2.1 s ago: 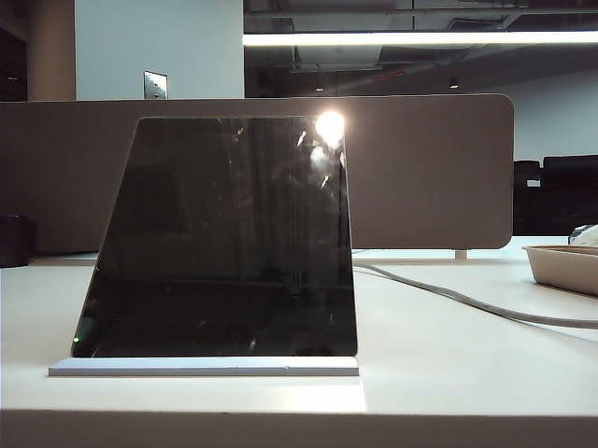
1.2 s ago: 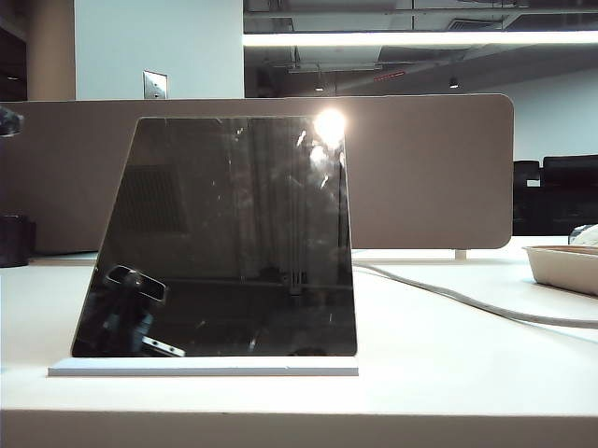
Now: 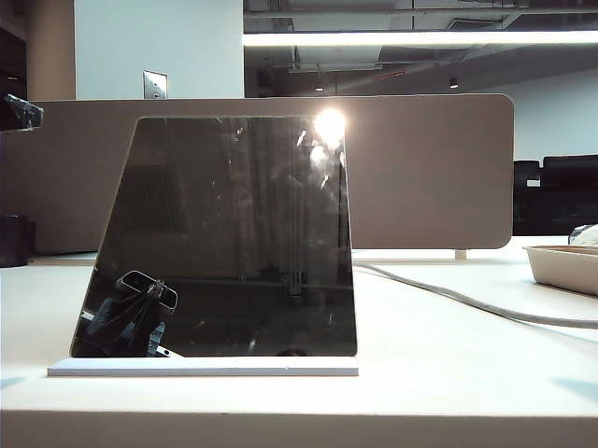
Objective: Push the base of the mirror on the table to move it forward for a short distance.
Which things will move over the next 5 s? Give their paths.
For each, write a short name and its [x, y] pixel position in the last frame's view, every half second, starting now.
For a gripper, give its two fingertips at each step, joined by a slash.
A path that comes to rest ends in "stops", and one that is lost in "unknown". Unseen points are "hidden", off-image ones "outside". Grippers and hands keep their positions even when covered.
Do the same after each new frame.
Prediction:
rectangular mirror with white base: [225, 248] [225, 248] [225, 248] [225, 248] [239, 244] [246, 239] [242, 235] [247, 232] [251, 229] stops
robot's right gripper: outside [274, 234]/[275, 235] [224, 343]/[226, 344] [232, 375]/[234, 375] [241, 373]/[242, 373] [280, 349]/[281, 349] [246, 334]/[247, 334] [265, 322]/[266, 323] [264, 317]/[265, 318] [265, 311]/[265, 311] [262, 297]/[263, 297]

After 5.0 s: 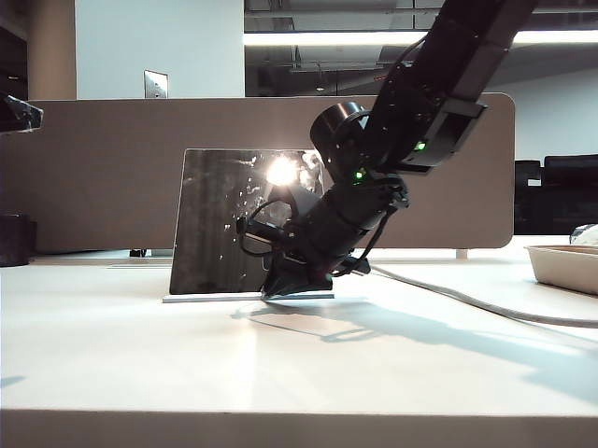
robot's left gripper: [44, 118]/[44, 118] [44, 118]/[44, 118] [44, 118]/[44, 118] [44, 118]/[44, 118] [44, 118]/[44, 118] outside outside outside stops
robot's right gripper: [262, 297]/[263, 297] [258, 296]/[258, 296] [254, 292]/[255, 292] [200, 298]/[201, 298] [221, 196]/[222, 196] outside outside outside outside outside outside

